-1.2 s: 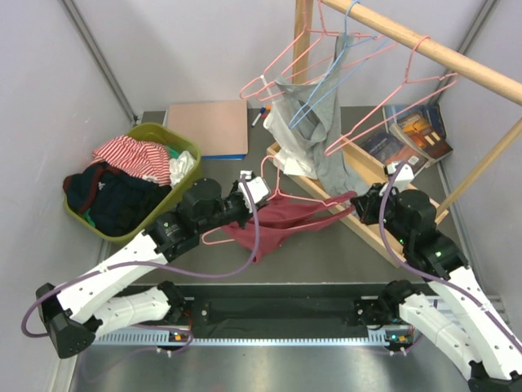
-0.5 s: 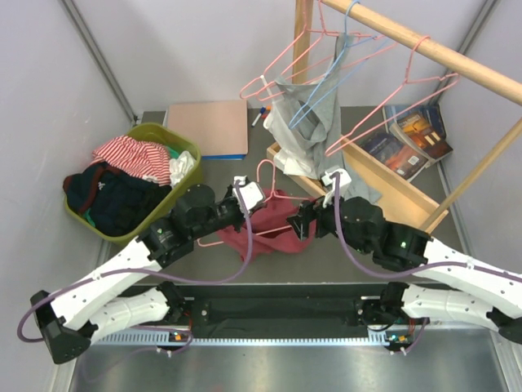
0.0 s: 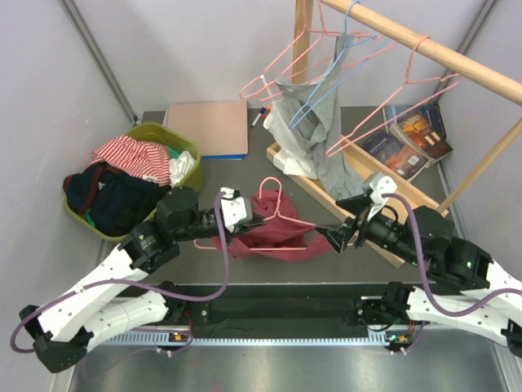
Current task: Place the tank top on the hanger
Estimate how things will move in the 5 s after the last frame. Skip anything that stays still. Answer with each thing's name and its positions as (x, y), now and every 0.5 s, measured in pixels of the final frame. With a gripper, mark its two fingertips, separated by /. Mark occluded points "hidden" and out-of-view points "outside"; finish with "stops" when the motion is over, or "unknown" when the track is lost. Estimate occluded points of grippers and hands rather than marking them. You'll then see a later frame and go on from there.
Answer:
maroon tank top: (273, 230) (273, 237) (277, 243) (295, 226) (331, 210) (368, 195) (390, 186) (400, 182) (408, 176) (409, 173) (411, 169)
pink wire hanger: (267, 228) (264, 234) (283, 231) (329, 205) (374, 189) (420, 174) (445, 165) (454, 162) (461, 155) (466, 147) (471, 138)
robot's left gripper: (267, 221)/(267, 221) (264, 227)/(264, 227) (259, 204)/(264, 235) (241, 175)/(262, 204) (233, 171)/(257, 197) (235, 171)/(259, 197) stops
robot's right gripper: (315, 225)/(334, 203) (307, 251)/(314, 232) (311, 247)/(312, 247) (345, 230)/(345, 230) (376, 217)/(377, 217) (424, 202)/(425, 203) (440, 200)/(441, 200) (460, 203)/(461, 203) (460, 192)/(460, 192) (456, 170)/(457, 170) (468, 168)/(469, 168)

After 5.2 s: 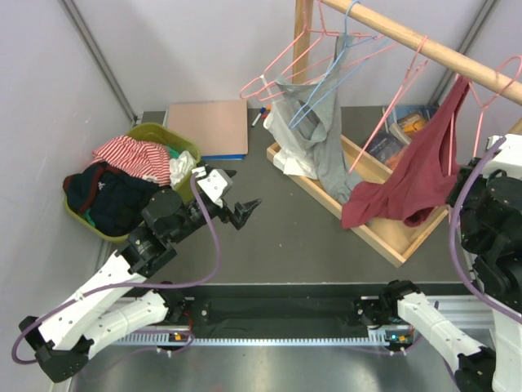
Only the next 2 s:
maroon tank top: (411, 168) (409, 172) (408, 178) stops
pink wire hanger: (472, 135) (466, 140) (461, 145) stops
robot's left gripper: (237, 172)/(261, 199) (237, 172)/(261, 199) (237, 173)/(261, 199) (220, 169)/(249, 189) (168, 185)/(201, 184)
robot's right gripper: (464, 170)/(465, 170) (454, 179)/(455, 179) (436, 180)/(463, 185) (422, 184)/(463, 178) (371, 200)/(399, 173)

